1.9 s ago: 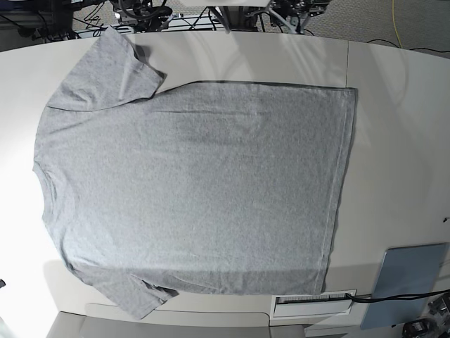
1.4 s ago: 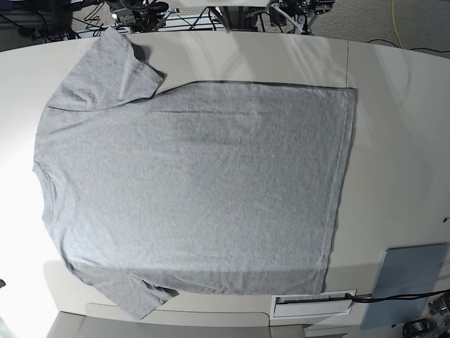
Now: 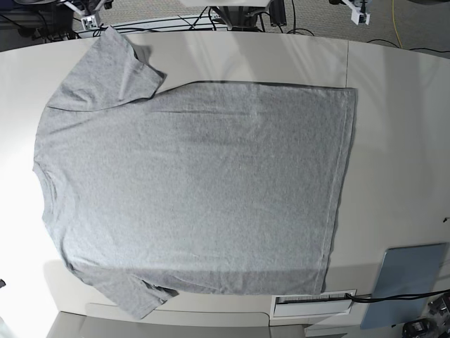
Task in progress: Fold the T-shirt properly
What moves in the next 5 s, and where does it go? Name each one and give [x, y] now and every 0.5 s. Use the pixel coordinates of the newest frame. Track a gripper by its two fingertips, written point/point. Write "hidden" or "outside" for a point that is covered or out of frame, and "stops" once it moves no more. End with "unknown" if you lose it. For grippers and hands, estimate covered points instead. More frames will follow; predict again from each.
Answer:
robot's left gripper: [340, 4]/[332, 4] [351, 38]/[342, 33] [337, 84]/[330, 74] [318, 94]/[311, 77] [325, 98]/[318, 82] [332, 106]/[326, 89] [334, 107]/[331, 98] [331, 100]/[330, 99] stops
robot's right gripper: outside/[103, 2] [107, 13]/[97, 19] [88, 46]/[79, 55] [84, 62]/[74, 70] [80, 61]/[71, 69] [80, 61]/[71, 69] [80, 61]/[71, 69] [84, 67]/[75, 76] [79, 64]/[66, 82] [65, 60]/[56, 81] [66, 57]/[58, 78]

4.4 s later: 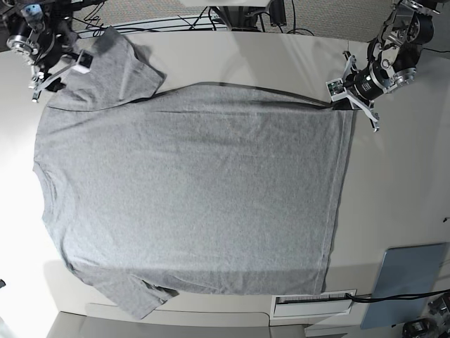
grey T-shirt: [188, 183] [188, 183] [188, 183] [188, 183] [189, 182] [189, 175] [190, 168] [191, 151] [191, 142] [194, 144] [195, 152]
robot's left gripper: [331, 100]/[330, 99] [331, 100]/[330, 99] [331, 100]/[331, 99] [331, 100]/[331, 99] [331, 100]/[331, 99] [331, 100]/[331, 99] [330, 81]/[329, 80] [333, 53]/[333, 52] [334, 44]/[334, 43] [337, 46]/[336, 45] [352, 66]/[351, 64]
robot's right gripper: [67, 60]/[58, 81] [63, 61]/[55, 82] [78, 63]/[72, 84] [90, 69]/[83, 89] [93, 77]/[88, 89] [91, 80]/[90, 82] [79, 75]/[79, 76] [73, 47]/[73, 49] [70, 32]/[70, 34] [64, 47]/[63, 49] [66, 79]/[65, 80]

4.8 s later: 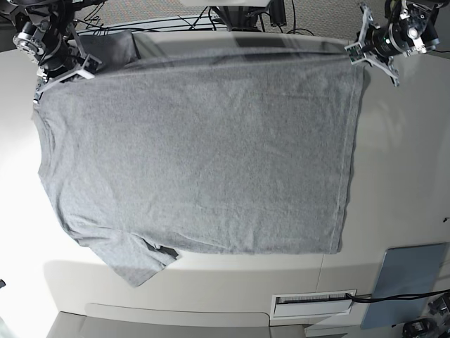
grey T-shirt: [195, 149] [193, 158] [192, 165] [192, 170] [192, 174] stops
robot's left gripper: [351, 57]/[351, 55] [352, 95]/[351, 94] [346, 125]/[345, 124] [350, 139]/[349, 138] [349, 141]/[348, 140] [347, 141]/[346, 140] [345, 142]/[344, 141] [350, 146]/[339, 136] [340, 139]/[335, 134] [332, 136]/[331, 135] [321, 124]/[320, 124]
robot's right gripper: [65, 71]/[64, 73] [68, 92]/[67, 94] [66, 110]/[65, 112] [76, 133]/[75, 134] [77, 155]/[76, 156] [80, 153]/[79, 155] [79, 153]/[78, 154] [80, 147]/[73, 159] [67, 152]/[63, 156] [53, 128]/[53, 128] [65, 117]/[64, 118]

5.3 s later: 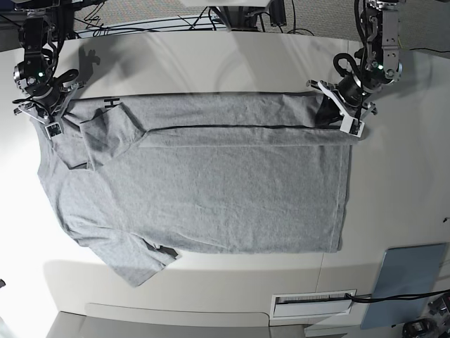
grey T-shirt: [191, 173] [183, 153] [181, 144] [181, 143] [181, 139] [182, 135] [186, 130] [189, 126] [201, 122] stops
robot's left gripper: [318, 122]/[318, 122] [319, 101]/[319, 101] [314, 77]/[313, 76] [318, 84]/[317, 84] [322, 87]/[321, 87] [324, 76]/[323, 76] [324, 72]/[323, 72] [327, 65]/[327, 64] [343, 75]/[340, 73] [349, 110]/[331, 98] [368, 187]/[351, 182]
robot's right gripper: [63, 106]/[63, 106] [57, 79]/[57, 79] [46, 60]/[46, 60] [47, 93]/[47, 93] [50, 74]/[49, 74] [47, 61]/[47, 61] [44, 61]/[43, 61] [42, 53]/[42, 53] [41, 75]/[41, 75] [57, 123]/[43, 129] [71, 152]/[57, 157]

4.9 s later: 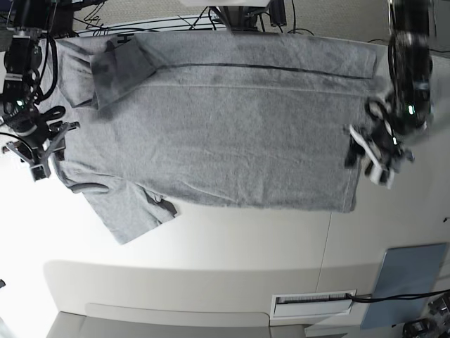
grey T-shirt: [201, 122] [201, 122] [201, 122] [201, 122] [201, 122] [201, 122] [200, 122] [200, 122] [200, 122] [200, 117] [202, 110]
robot's left gripper: [364, 174]/[346, 167] [366, 209]/[350, 208] [361, 205]/[346, 206] [338, 205]/[337, 205] [337, 203]/[336, 203] [337, 203]/[336, 203] [337, 202]/[336, 202] [337, 202]/[336, 202] [338, 204]/[337, 204] [336, 192]/[335, 192] [337, 169]/[336, 168]
robot's right gripper: [64, 150]/[51, 154] [86, 157]/[73, 163] [87, 162]/[74, 168] [87, 171]/[65, 180] [101, 213]/[81, 218] [115, 207]/[95, 212] [102, 211]/[81, 215] [110, 204]/[90, 204] [98, 206]/[96, 206] [79, 216]/[78, 216] [73, 184]/[72, 184]

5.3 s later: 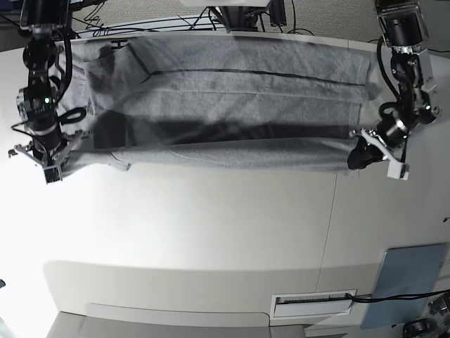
grey T-shirt: [204, 104] [204, 98] [203, 93] [203, 90] [204, 88] [204, 87] [204, 87] [204, 87] [204, 87] [204, 87] [212, 87]
robot's left gripper: [352, 170]/[351, 170] [357, 146]/[356, 146] [357, 127]/[356, 127] [356, 122]/[356, 122] [361, 119]/[360, 118] [361, 119]/[360, 118] [365, 120]/[355, 118] [372, 109]/[361, 107] [355, 98]/[346, 97] [347, 104]/[345, 104] [381, 114]/[379, 114]
robot's right gripper: [60, 169]/[59, 169] [61, 140]/[60, 140] [64, 115]/[63, 115] [64, 107]/[63, 107] [62, 97]/[61, 97] [74, 69]/[64, 73] [71, 100]/[61, 104] [70, 110]/[59, 114] [70, 110]/[59, 114] [69, 108]/[58, 112] [71, 121]/[60, 124]

